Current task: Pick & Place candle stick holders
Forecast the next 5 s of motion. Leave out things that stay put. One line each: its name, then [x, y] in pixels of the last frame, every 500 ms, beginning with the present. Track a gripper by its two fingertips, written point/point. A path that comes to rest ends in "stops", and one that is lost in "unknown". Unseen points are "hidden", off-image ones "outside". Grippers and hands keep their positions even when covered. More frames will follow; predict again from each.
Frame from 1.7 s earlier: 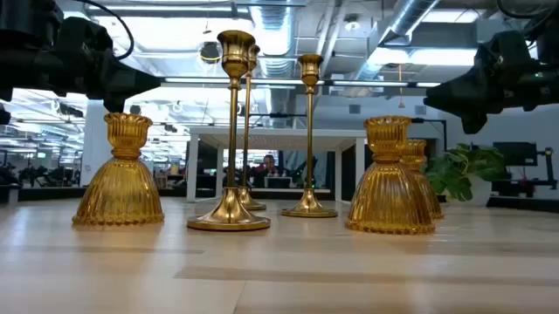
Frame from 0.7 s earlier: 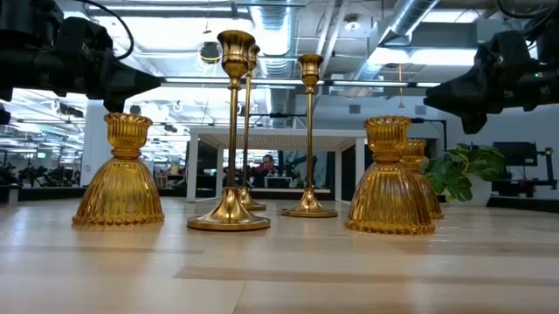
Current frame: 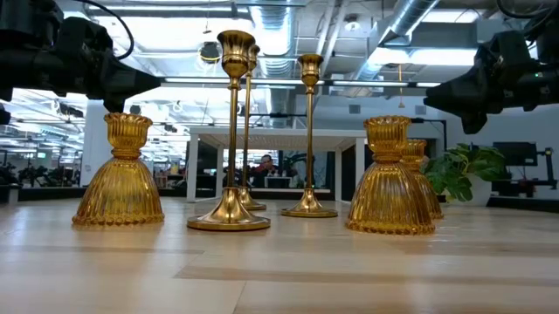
robot's left gripper: [160, 81]/[160, 80] [162, 80]/[162, 79] [161, 39]/[160, 38] outside outside outside [194, 5]/outside stops
robot's right gripper: [426, 96]/[424, 102] [426, 96]/[424, 102] [426, 96]/[424, 102] [438, 27]/[433, 38] outside/[432, 0] [372, 23]/[368, 39] [288, 26]/[285, 45] [261, 29]/[254, 54] [248, 42]/[242, 67] [251, 55]/[244, 79] [252, 68]/[244, 92]

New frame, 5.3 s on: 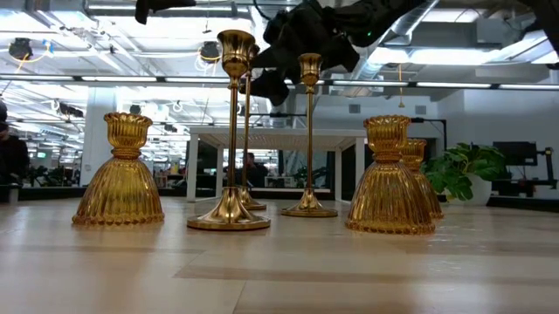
tall brass candlestick holder: [246, 128] [246, 128] [246, 128] [246, 128] [246, 128] [246, 128] [246, 128] [250, 126] [274, 110] [302, 91] [329, 72]
robot's left gripper: [194, 5]/outside [197, 8]/outside [200, 10]/outside [194, 7]/outside [184, 5]/outside [182, 9]/[184, 0] [183, 11]/[184, 5] [183, 12]/[184, 6] [181, 17]/[183, 12] [170, 38]/[171, 33] [144, 58]/[146, 53]
robot's right gripper: [252, 65]/[242, 90] [263, 81]/[251, 103] [256, 75]/[244, 93] [253, 74]/[241, 90] [246, 80]/[236, 93] [243, 93]/[234, 104] [241, 89]/[236, 96] [239, 88]/[239, 89] [250, 35]/[249, 35] [295, 19]/[295, 19] [315, 44]/[315, 45]

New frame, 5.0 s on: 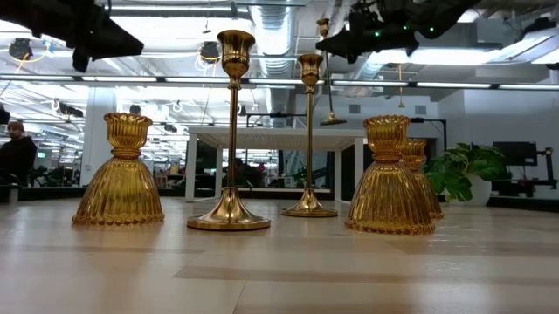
tall brass candlestick holder: [329, 72] [315, 81] [313, 85] [314, 87] [315, 89] [316, 90] [317, 90] [321, 90] stops
robot's left gripper: [144, 58]/[146, 53] [145, 73]/[147, 68] [148, 88]/[150, 84] [148, 88]/[150, 83] [149, 86]/[151, 82] stops
robot's right gripper: [315, 44]/[315, 45] [305, 53]/[305, 54] [304, 59]/[304, 60] [305, 62]/[305, 62] [306, 65]/[306, 66] [307, 65]/[307, 66] [307, 64]/[307, 64] [311, 65]/[311, 66] [313, 66]/[313, 67] [313, 65]/[313, 70] [327, 61]/[328, 68]

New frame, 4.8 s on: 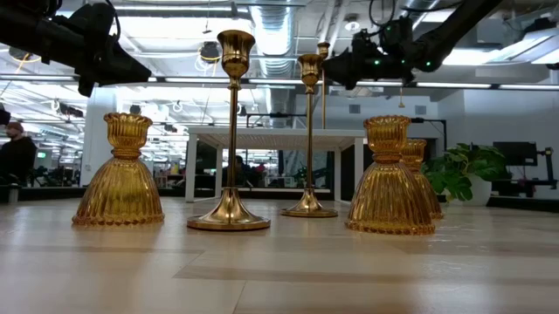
robot's left gripper: [150, 82]/[152, 78] [150, 82]/[152, 77] [151, 78]/[153, 73] [151, 77]/[153, 72] [160, 88]/[163, 75] [231, 102]/[232, 84] [266, 96]/[265, 80] [293, 108]/[292, 86] [307, 112]/[304, 90] [318, 110]/[318, 91] [320, 108]/[319, 89]
robot's right gripper: [318, 64]/[318, 71] [366, 57]/[370, 62] [385, 42]/[386, 52] [357, 51]/[351, 69] [354, 72]/[348, 91] outside outside outside stops

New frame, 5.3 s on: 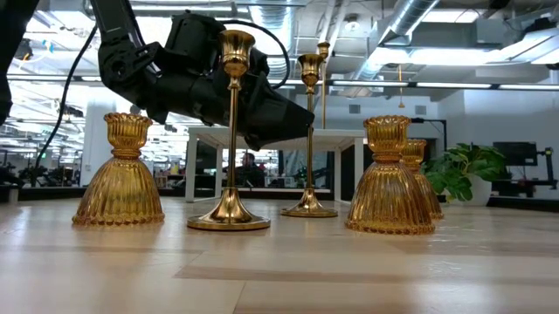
shorter brass candlestick holder: [309, 136] [309, 136] [309, 136] [309, 136] [309, 136] [309, 136] [309, 136] [309, 136] [310, 135] [310, 129] [306, 101]
robot's left gripper: [320, 108]/[320, 89] [320, 109]/[320, 91] [313, 119]/[313, 101] [314, 113]/[312, 93] [314, 110]/[313, 90] [314, 110]/[313, 90] [316, 105]/[316, 87] [323, 112]/[323, 91] [323, 99]/[323, 95] [322, 92]/[322, 91] [315, 63]/[315, 61]

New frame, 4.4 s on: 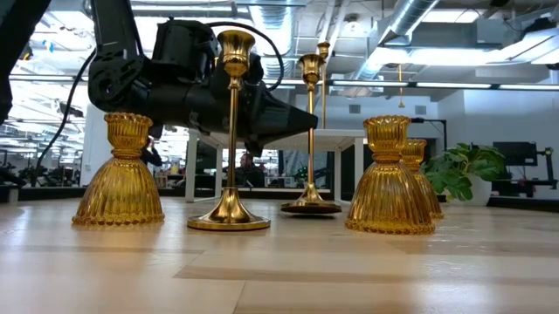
shorter brass candlestick holder: [311, 134] [307, 106] [303, 78] [291, 65] [276, 57] [274, 74] [274, 99] stops
robot's left gripper: [323, 94]/[323, 93] [318, 73]/[318, 71] [307, 43]/[307, 41] [289, 14]/[289, 13] [274, 33]/[274, 32] [268, 71]/[269, 70] [283, 94]/[284, 93] [280, 97]/[281, 97] [281, 101]/[281, 101] [280, 102]/[281, 101] [279, 108]/[281, 107]

